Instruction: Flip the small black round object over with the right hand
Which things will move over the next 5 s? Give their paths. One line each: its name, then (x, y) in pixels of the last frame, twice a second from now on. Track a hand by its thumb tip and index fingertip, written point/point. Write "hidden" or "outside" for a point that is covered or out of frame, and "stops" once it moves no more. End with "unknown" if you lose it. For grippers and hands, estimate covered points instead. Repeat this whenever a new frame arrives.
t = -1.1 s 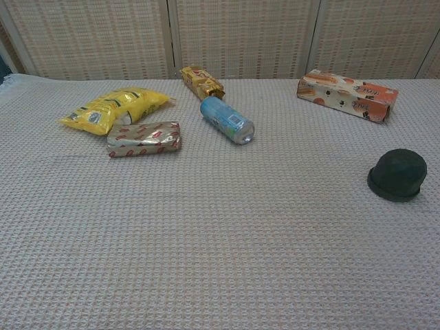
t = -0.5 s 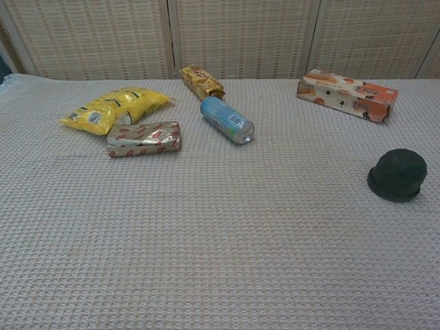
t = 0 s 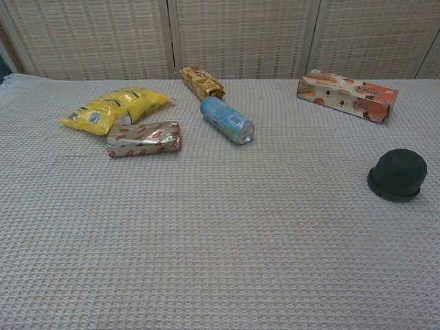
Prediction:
black dice cup: (399, 173) (399, 173) (399, 173) (401, 173) (406, 172) (407, 145) (404, 90) hidden (428, 90) (415, 109) (413, 154)
black round dice tray: (393, 183) (393, 183) (393, 183) (395, 183) (401, 182) (400, 154) (390, 98) hidden (418, 97) (404, 118) (406, 163)
five-fingered robot hand: outside (433, 172)/(412, 120) (416, 189)/(381, 140) (406, 194)/(372, 154) (404, 193)/(381, 161) (401, 167)/(383, 132) (395, 118)/(377, 70) outside (424, 114)/(410, 71) (408, 135)/(391, 91) (410, 175)/(390, 141)

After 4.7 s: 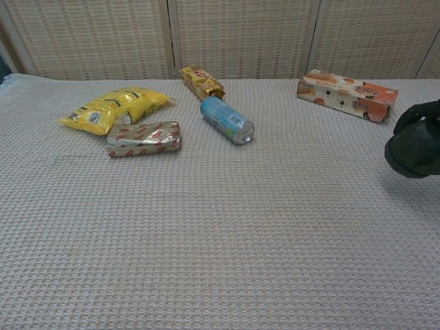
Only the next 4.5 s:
black dice cup: (417, 147) (410, 158) (408, 168) (408, 172) (408, 173) (408, 173) (408, 174) (405, 166) hidden hidden
black round dice tray: (410, 156) (403, 168) (402, 178) (402, 182) (402, 182) (402, 182) (402, 183) (399, 182) stops
five-fingered robot hand: (415, 170)/(394, 133) (406, 179)/(387, 146) (406, 188)/(384, 158) (414, 192)/(382, 151) (420, 190)/(383, 139) (423, 181)/(390, 132) (420, 179)/(395, 142) (417, 171)/(396, 140) outside outside

